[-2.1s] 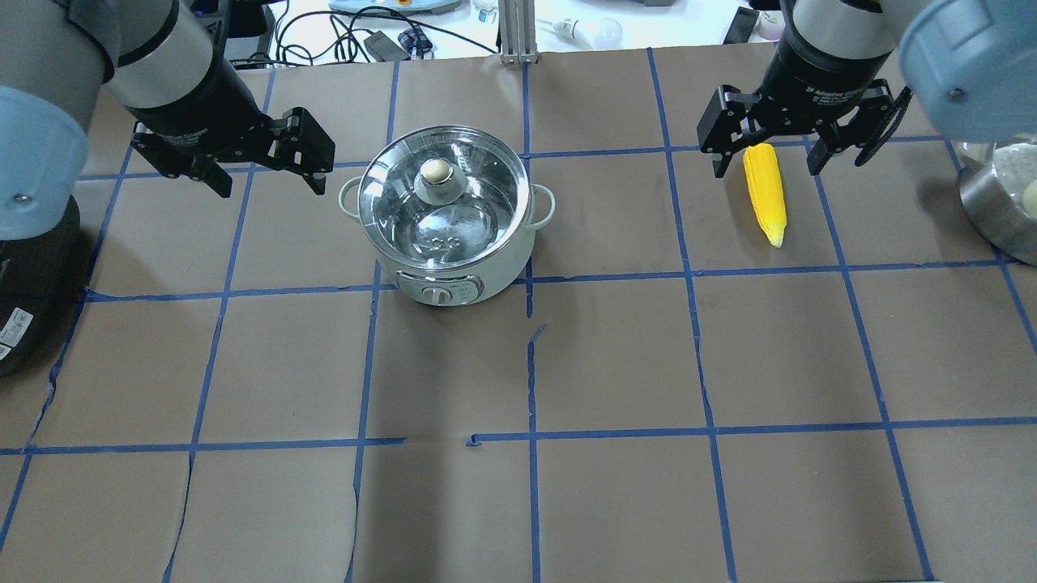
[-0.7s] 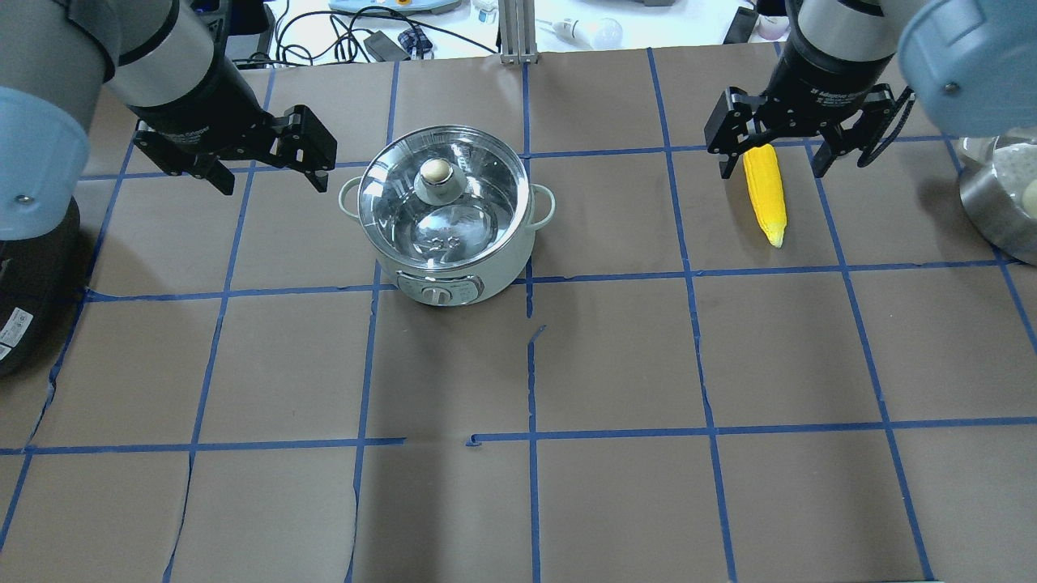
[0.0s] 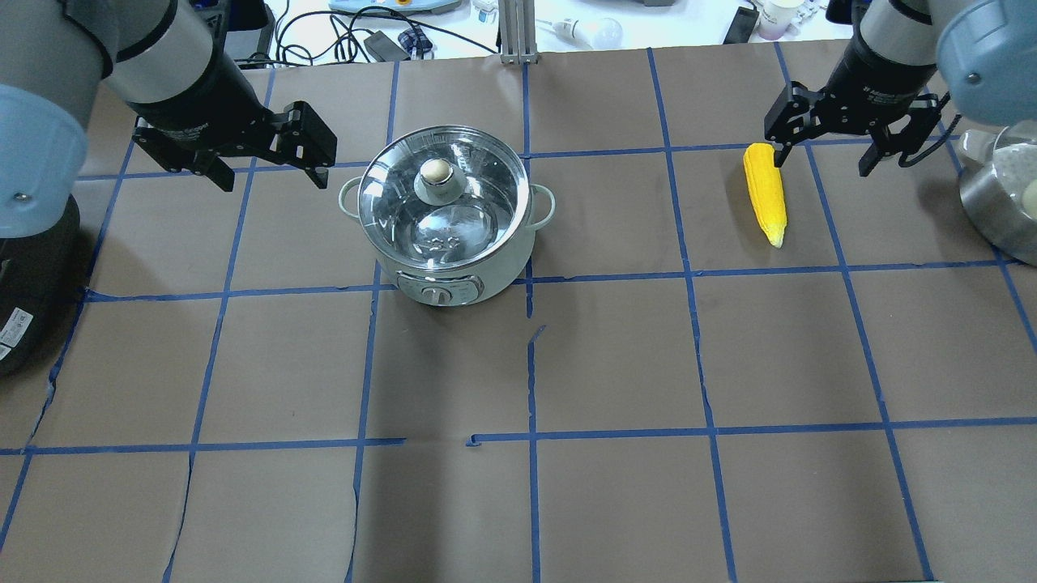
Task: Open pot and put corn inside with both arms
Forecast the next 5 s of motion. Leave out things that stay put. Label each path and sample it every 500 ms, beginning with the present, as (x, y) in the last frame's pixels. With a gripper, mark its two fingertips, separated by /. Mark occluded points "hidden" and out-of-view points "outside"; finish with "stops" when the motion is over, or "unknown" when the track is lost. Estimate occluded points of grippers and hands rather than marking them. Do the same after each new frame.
glass pot lid: (444, 196) (444, 196) (444, 196) (444, 196) (444, 196) (444, 196) (444, 196) (444, 196) (443, 195) (441, 192) (401, 168)
yellow corn cob: (765, 193) (765, 193) (765, 193) (765, 193) (769, 188) (782, 176) (794, 162) (794, 143) (783, 132) (754, 134) (743, 134)
robot's left gripper: (236, 184)/(321, 180) (232, 183)/(318, 179) (232, 183)/(318, 179) (231, 182)/(317, 179) (229, 194)/(316, 189) (253, 182)/(333, 173) (359, 157)/(428, 149) (408, 166)/(472, 161) (408, 171)/(469, 168) (419, 176)/(453, 174) (380, 143)/(415, 140)
robot's right gripper: (779, 162)/(857, 171) (763, 159)/(829, 160) (751, 169)/(810, 168) (746, 185)/(801, 184) (742, 191)/(792, 191) (756, 184)/(780, 183) (774, 157)/(802, 157) (766, 144)/(786, 143) (769, 143)/(773, 143) (732, 146)/(736, 145) (727, 145)/(730, 145)

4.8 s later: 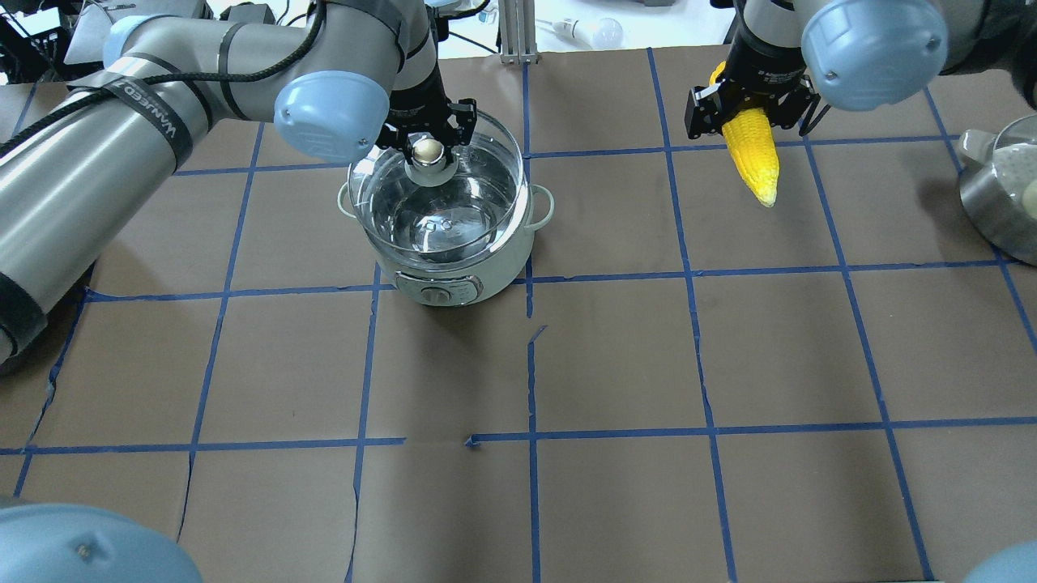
glass pot lid: (436, 181) (349, 155) (257, 160) (225, 219) (218, 262) (227, 283) stops
yellow corn cob: (745, 134) (732, 135) (678, 141) (582, 156) (505, 170) (465, 182) (454, 193) (447, 204) stops
robot's left gripper: (410, 158)/(444, 156) (326, 134)/(360, 131) (231, 142)/(264, 144) (188, 201)/(217, 206) (195, 249)/(224, 252) (205, 268)/(233, 271) (199, 267)/(237, 272) (177, 242)/(231, 250) (206, 194)/(268, 202) (254, 179)/(331, 179) (232, 184)/(321, 178)
robot's right gripper: (728, 146)/(731, 146) (718, 146)/(722, 145) (664, 149)/(668, 148) (579, 156)/(582, 156) (501, 166)/(505, 166) (467, 171)/(471, 171) (451, 175)/(477, 175) (433, 170)/(493, 170) (474, 146)/(538, 141) (604, 115)/(676, 105) (706, 135)/(785, 123)

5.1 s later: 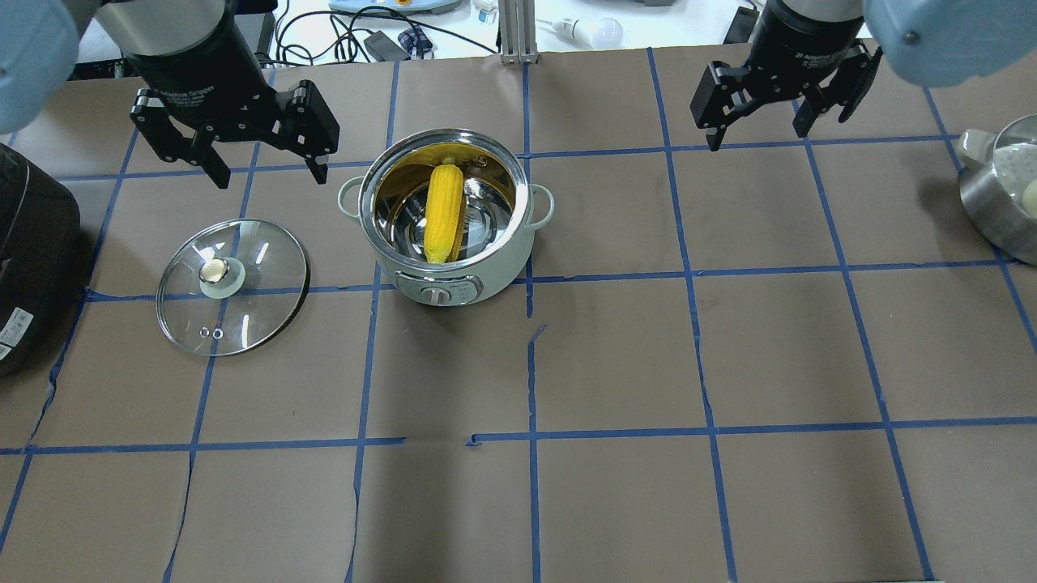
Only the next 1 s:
robot's right gripper: (713, 144)/(792, 132) (724, 173)/(806, 160) (723, 167)/(805, 155)

